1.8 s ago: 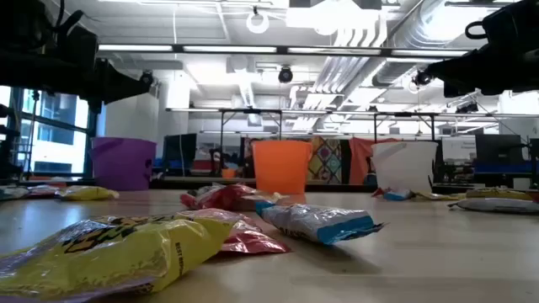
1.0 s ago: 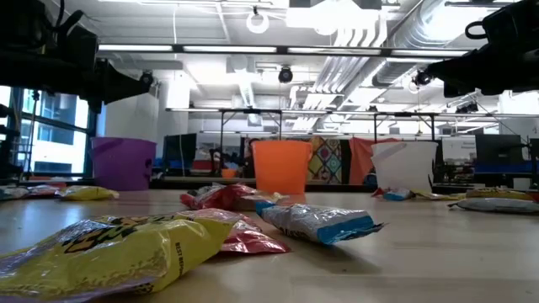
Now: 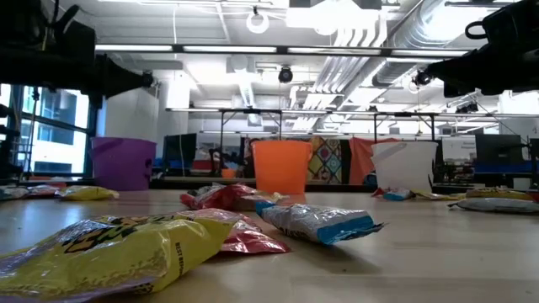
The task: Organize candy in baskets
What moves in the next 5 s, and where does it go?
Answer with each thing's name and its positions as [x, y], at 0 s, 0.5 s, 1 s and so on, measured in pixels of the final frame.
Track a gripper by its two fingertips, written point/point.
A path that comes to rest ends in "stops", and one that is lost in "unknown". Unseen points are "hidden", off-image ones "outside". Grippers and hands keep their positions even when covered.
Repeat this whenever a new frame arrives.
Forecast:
small silver candy packet: [206, 191] [206, 191] [206, 191] [206, 191] [206, 191] [206, 191] [205, 192] [224, 159] [248, 116] [270, 109] hidden
robot's left gripper: [150, 80]/[150, 80] [138, 56]/[138, 56] [155, 42]/[155, 42] [194, 104]/[194, 104] [191, 119]/[192, 115] [212, 159]/[214, 153] [215, 189]/[219, 184] [206, 203]/[208, 204] [244, 124]/[245, 123] [264, 114]/[265, 113] [276, 143]/[278, 142]

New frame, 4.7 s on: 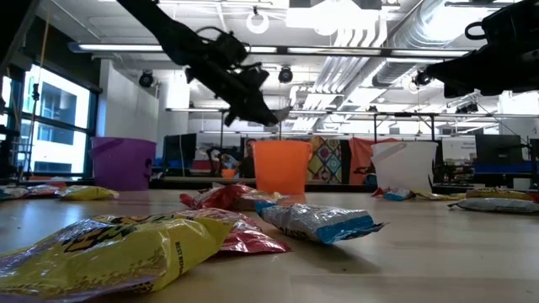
flat yellow candy packet: [436, 196] [436, 196] [436, 196] [436, 196] [436, 196] [436, 196] [436, 196] [436, 197] [433, 195] [421, 177] [389, 124]
robot's left gripper: [273, 125]/[274, 124] [275, 147]/[279, 144] [279, 135]/[283, 133] [263, 108]/[263, 108] [218, 111]/[218, 111] [201, 107]/[201, 107] stops
robot's right gripper: [429, 73]/[429, 73] [428, 69]/[428, 69] [418, 49]/[418, 49] [429, 63]/[429, 63] [417, 102]/[417, 102] [433, 138]/[443, 145] [421, 162]/[435, 164] [426, 192]/[440, 191] [439, 205]/[445, 204] [433, 177]/[433, 177] [378, 103]/[378, 103]

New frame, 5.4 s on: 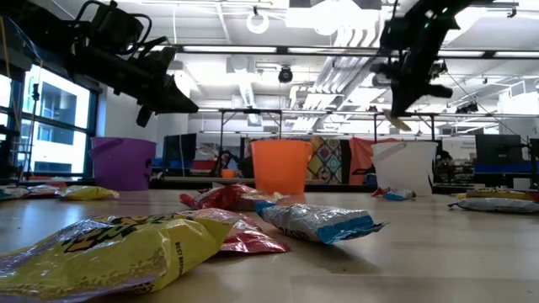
robot's left gripper: [198, 110]/[198, 110] [198, 111]/[198, 111] [198, 110]/[198, 110] [195, 116]/[195, 116] [193, 116]/[193, 116] [150, 103]/[150, 103] [79, 136]/[79, 135] [67, 168]/[63, 167] [58, 184]/[54, 186] [76, 190]/[74, 192] [68, 196]/[64, 198]
robot's right gripper: [395, 120]/[395, 120] [399, 157]/[399, 157] [401, 170]/[403, 170] [400, 160]/[409, 161] [384, 113]/[384, 114] [346, 83]/[346, 83] [340, 77]/[340, 77] [329, 64]/[329, 64] [321, 55]/[321, 55] stops

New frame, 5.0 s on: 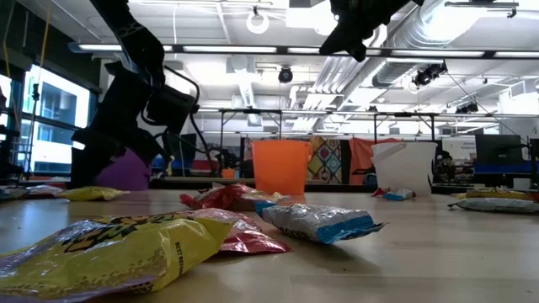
red and white candy packet: [47, 191] [41, 192] [61, 186] [118, 138] [139, 122] [130, 132] [130, 131] hidden hidden hidden hidden
robot's left gripper: [68, 196]/[64, 198] [60, 198]/[58, 199] [93, 181]/[93, 181] [156, 116]/[156, 116] [142, 97]/[142, 97] [136, 129]/[136, 129] [139, 125]/[139, 125] [135, 132]/[135, 132] [140, 149]/[140, 149] [133, 162]/[133, 162] [147, 141]/[153, 142]

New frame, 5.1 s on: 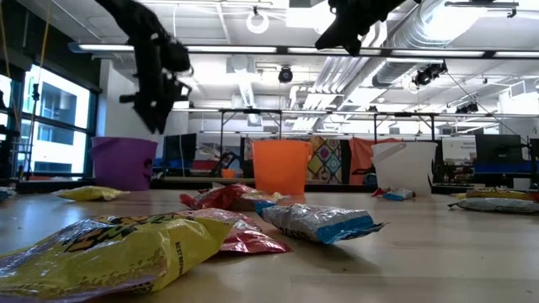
yellow and purple Sour Patch bag: [109, 257] [109, 257] [109, 257] [109, 257] [112, 256] [119, 253] [125, 258] [115, 265] [78, 267] [60, 269] [59, 273]
red Skittles bag: [224, 233] [224, 233] [224, 233] [224, 233] [224, 233] [224, 233] [231, 232] [236, 232] [218, 236] [199, 240] [199, 240]
robot's left gripper: [156, 131]/[163, 131] [199, 85]/[201, 83] [199, 97]/[199, 97] [129, 100]/[129, 100] [72, 129]/[54, 115] [92, 235]/[41, 230] [114, 233]/[66, 229] [135, 237]/[101, 237] [75, 233]/[74, 233] outside [51, 259]/[13, 236]
robot's right gripper: [317, 47]/[317, 47] [315, 57]/[315, 57] [328, 83]/[328, 83] [328, 74]/[328, 74] [333, 66]/[333, 66] [337, 61]/[337, 61] stops

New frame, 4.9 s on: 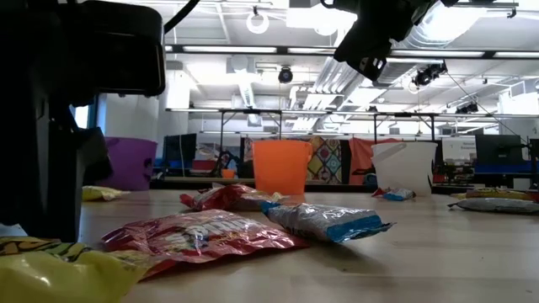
yellow and purple Sour Patch bag: [59, 273] [61, 273] [58, 277] [56, 281] [55, 284] [57, 288] [76, 290] [107, 251] [179, 149] [213, 119] [205, 154]
red Skittles bag: [199, 240] [199, 240] [199, 240] [199, 240] [199, 240] [199, 240] [199, 240] [221, 233] [232, 229] stops
robot's left gripper: [43, 259]/[3, 235] [65, 260]/[27, 240] [88, 283]/[66, 277] [52, 219]/[49, 218] [27, 177]/outside outside outside [32, 259]/[32, 259] [181, 95]/[181, 95] [244, 40]/[244, 40] [230, 32]/[230, 32]
robot's right gripper: [340, 58]/[340, 58] [340, 58]/[340, 58] [340, 58]/[340, 58] [340, 58]/[340, 58] [341, 59]/[341, 59] [341, 58]/[341, 58] [340, 58]/[340, 58] [340, 57]/[340, 57] [324, 38]/[324, 38] [302, 17]/[302, 18] outside

